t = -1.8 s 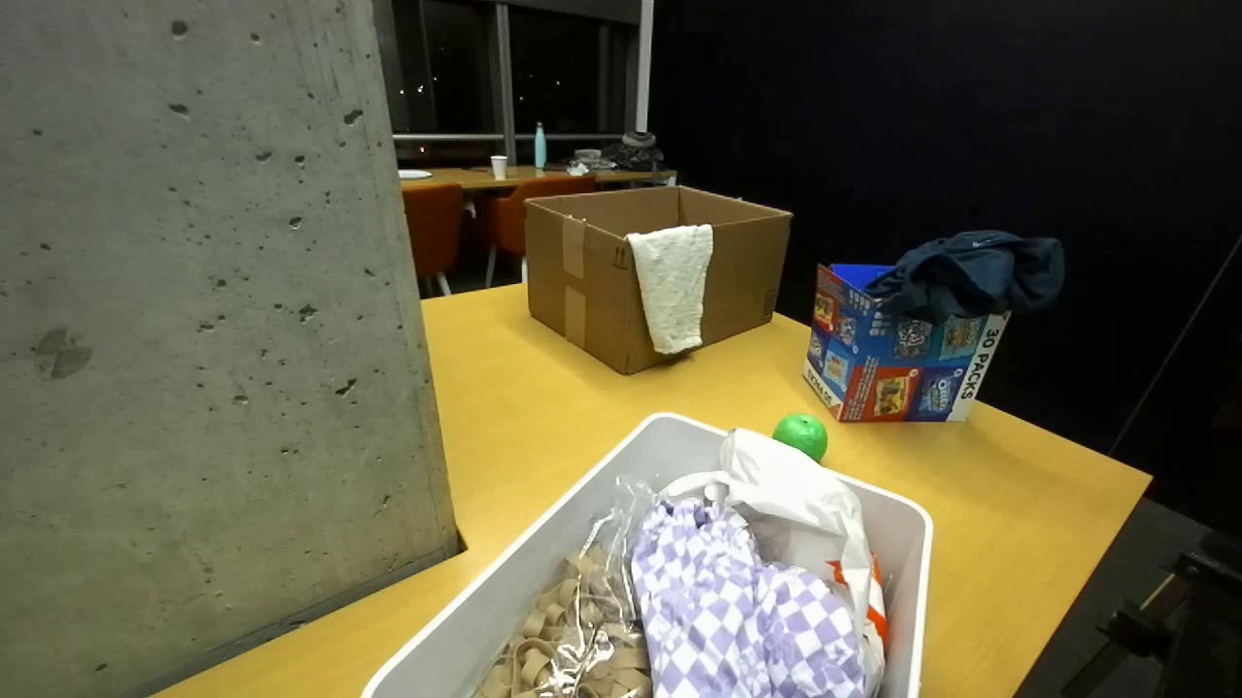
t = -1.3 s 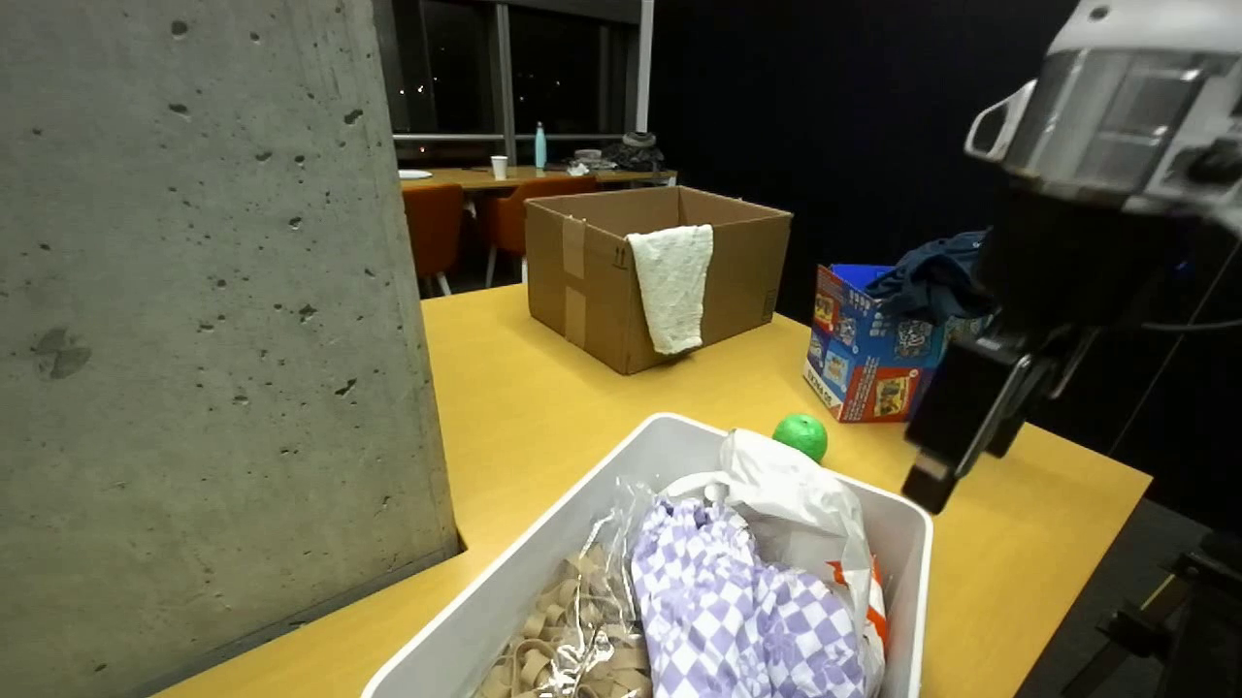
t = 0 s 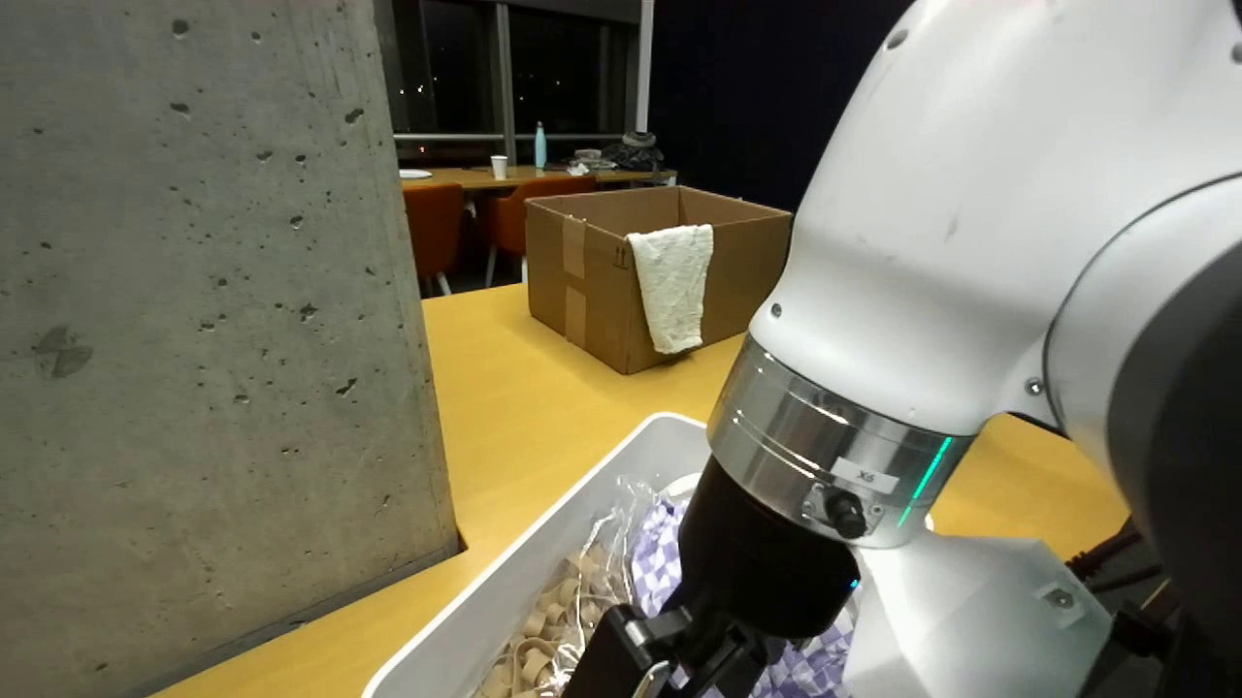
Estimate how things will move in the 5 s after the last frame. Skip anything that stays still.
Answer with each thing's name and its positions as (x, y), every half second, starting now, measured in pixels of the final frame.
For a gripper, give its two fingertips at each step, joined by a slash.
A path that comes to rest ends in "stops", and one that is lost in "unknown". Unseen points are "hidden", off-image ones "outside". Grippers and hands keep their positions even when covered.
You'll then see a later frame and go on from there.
pink cloth: hidden hidden hidden hidden hidden hidden hidden hidden hidden (654, 591) (684, 549)
purple checkered cloth: (734, 611) (734, 611) (734, 611) (734, 611) (734, 619) (729, 623) (725, 626) (720, 628) (723, 623) (732, 603) (743, 585)
gripper: (721, 691)/outside (734, 674)/outside outside outside outside outside outside outside outside (657, 609)/(649, 608) (750, 472)/(743, 470)

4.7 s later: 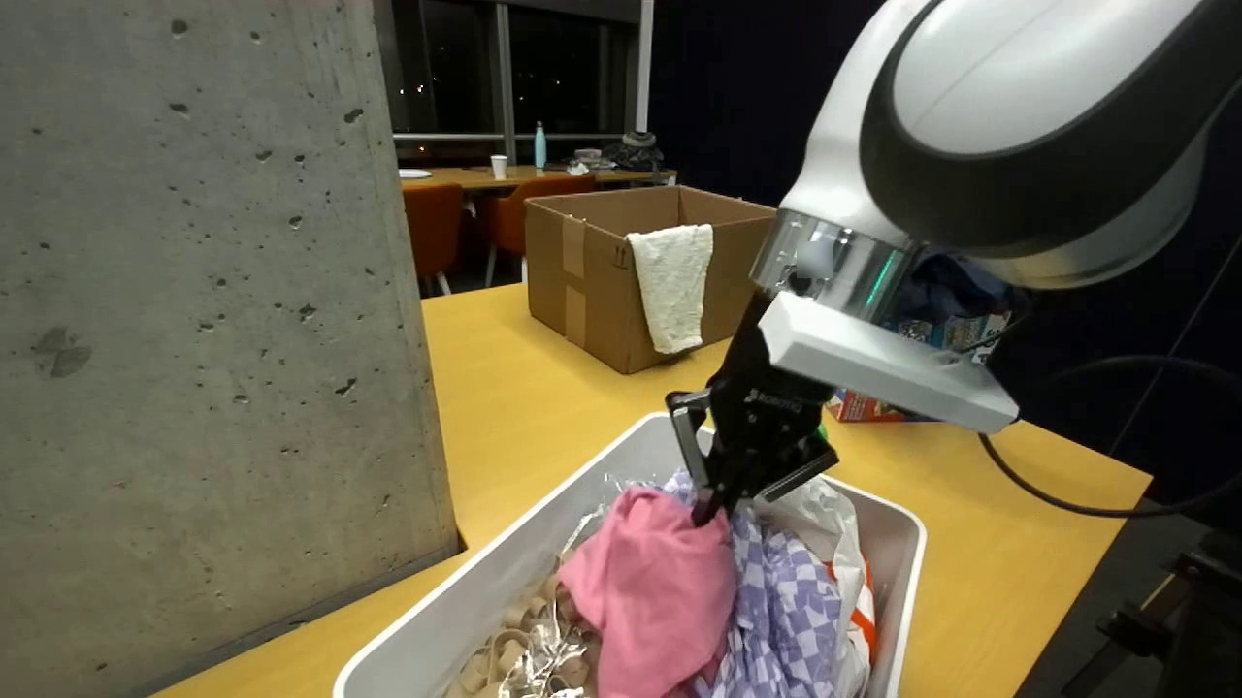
pink cloth: (654, 591) (708, 517) (737, 498) (840, 415) (929, 347) (999, 396) (986, 435) (929, 488) (910, 521) stops
gripper: (708, 528)/(700, 527) (761, 443)/(754, 442) (773, 405)/(766, 404) (887, 331)/(881, 330) (978, 253)/(974, 250) (1057, 338)/(1054, 335) (1029, 378)/(1026, 375) (946, 436)/(942, 434) (935, 475)/(929, 473) (962, 447)/(956, 445) (974, 425)/(944, 412)

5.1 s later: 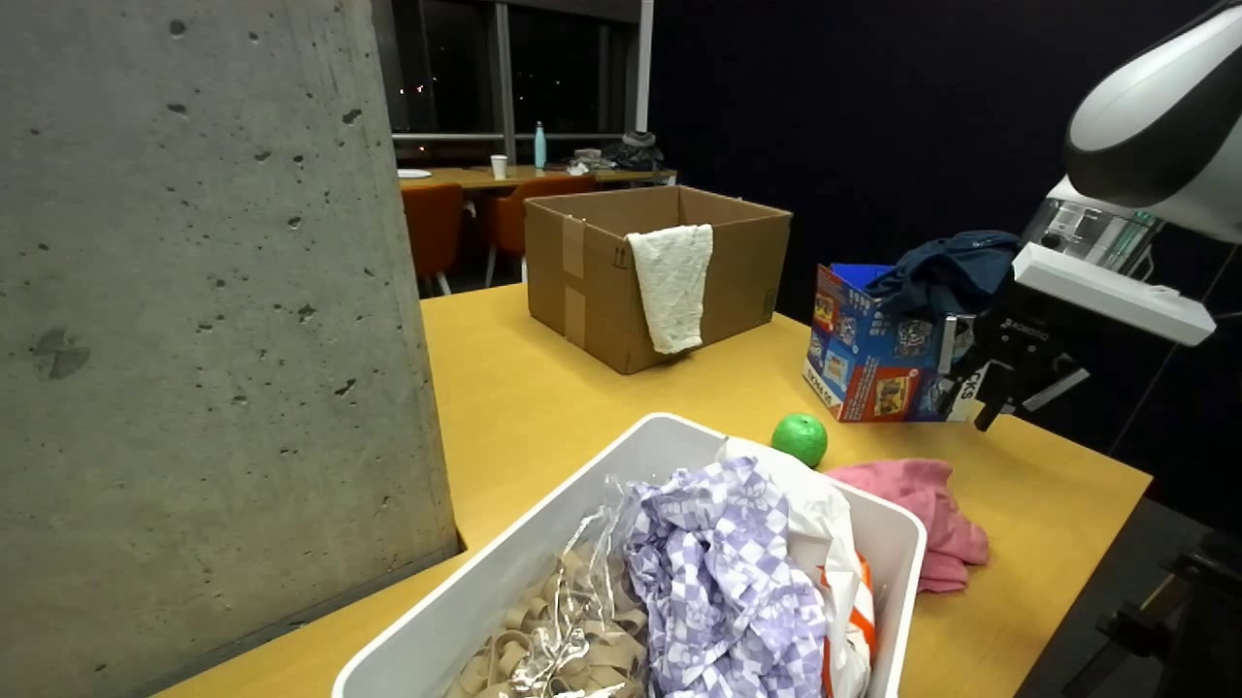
gripper: (978, 427)/(942, 412) (1012, 455)/(931, 424) (974, 474)/(895, 444) (980, 518)/(898, 490) (976, 512)/(896, 484) (957, 513)/(881, 484) (931, 517)/(887, 500) (909, 508)/(902, 505) (919, 472)/(912, 469) (939, 451)/(910, 440) (973, 484)/(896, 456)

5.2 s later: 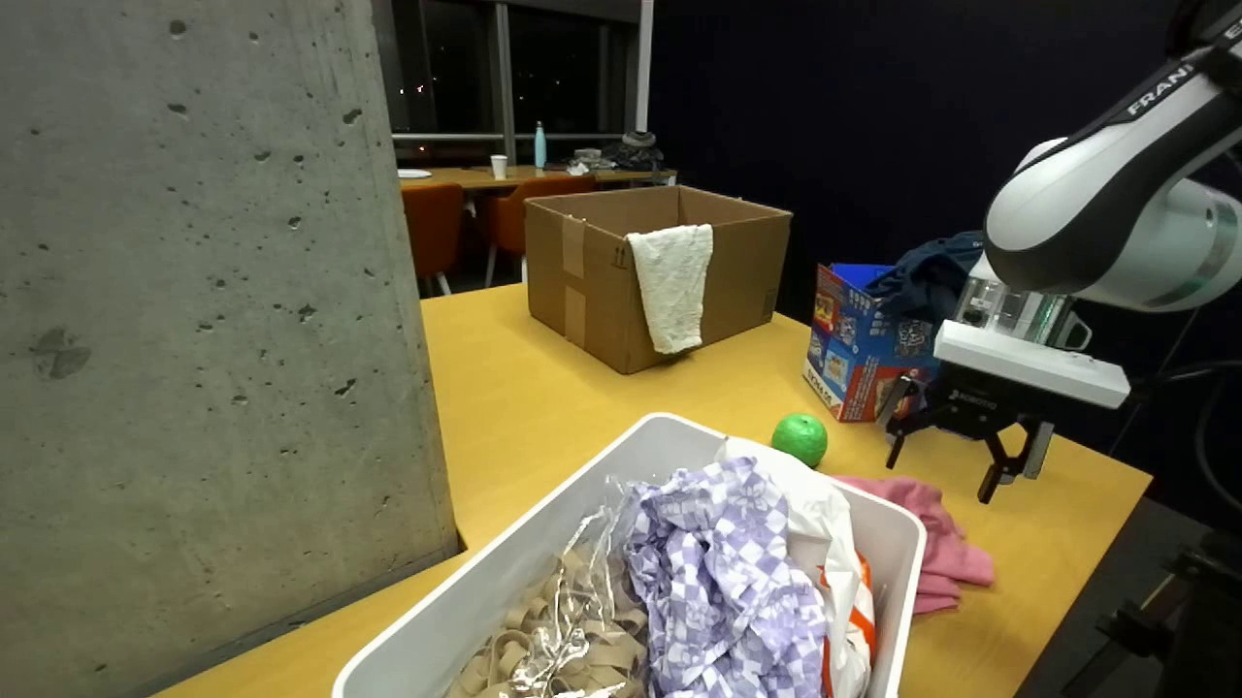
gripper: (980, 499)/(893, 468) (962, 522)/(879, 495) (930, 537)/(849, 512) (935, 559)/(850, 533) (971, 544)/(882, 515) (1001, 546)/(907, 517) (1008, 549)/(913, 520) (998, 538)/(906, 509) (976, 539)/(890, 512) (945, 551)/(877, 528) (913, 556)/(892, 549)

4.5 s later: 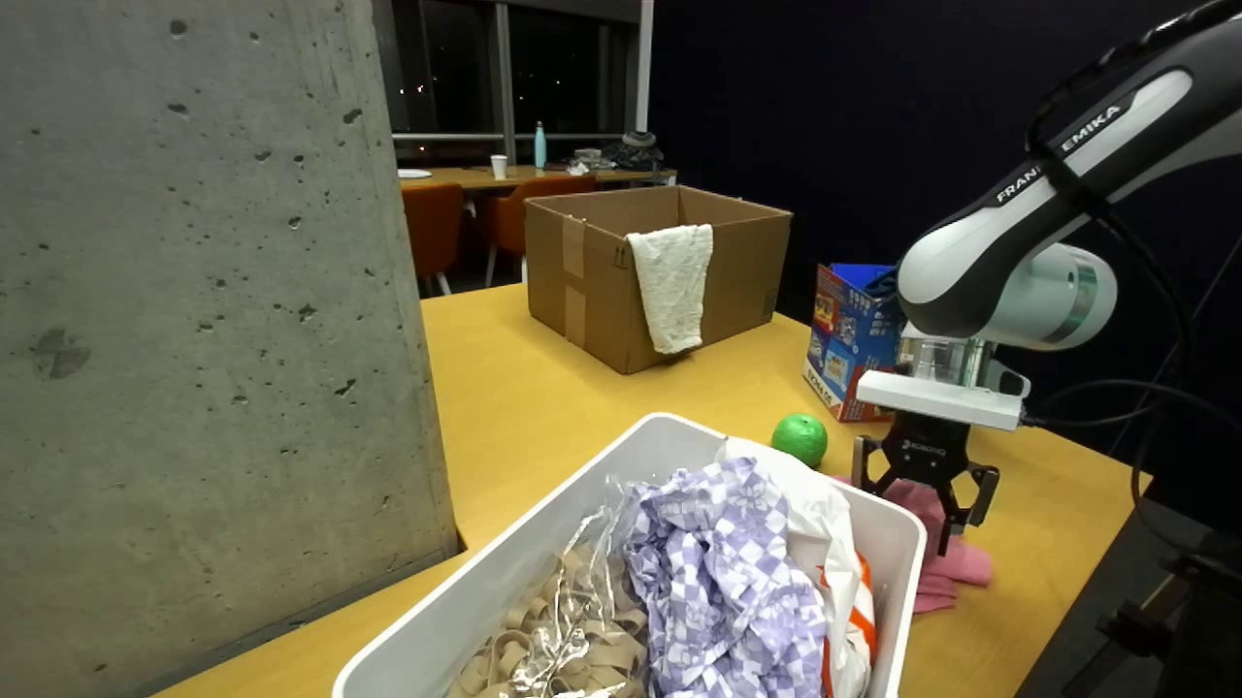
pink cloth: (904, 545) (908, 558) (904, 547) (902, 533) (920, 494) (933, 454) (863, 408) (820, 404) (834, 411) (849, 418) (847, 407)
gripper: (943, 552)/(877, 531) (912, 555)/(894, 549) (907, 539)/(904, 538) (920, 474)/(918, 473) (965, 433)/(963, 433) (975, 334)/(973, 334) (885, 313)/(883, 313) (833, 323)/(832, 323) (855, 328)/(854, 328) (874, 342)/(873, 342) (867, 328)/(866, 328)

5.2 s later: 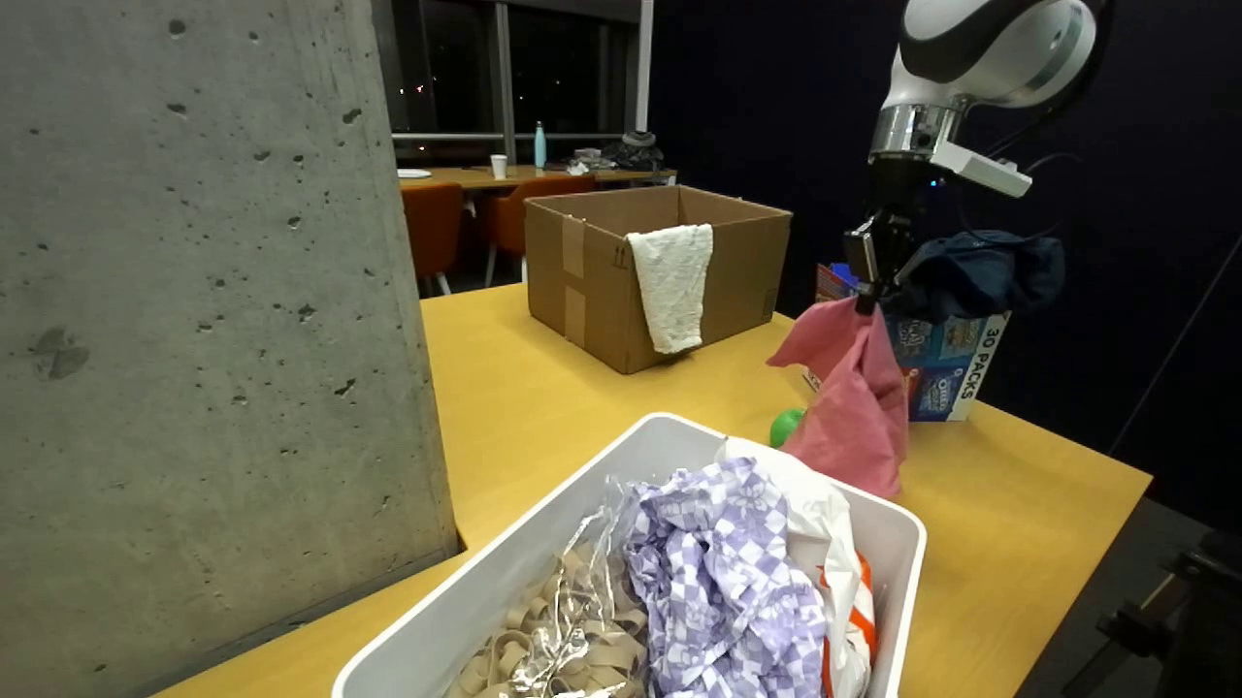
pink cloth: (846, 399) (844, 394) (831, 406) (817, 419) (805, 430) stops
gripper: (867, 314)/(866, 314) (864, 307)/(863, 307) (848, 309)/(847, 309) (801, 350)/(800, 350) (784, 351)/(766, 354) (808, 348)/(763, 351) (805, 391)/(753, 388) (803, 408)/(744, 399) (861, 414)/(795, 403) (967, 383)/(892, 370) (967, 349)/(895, 337)

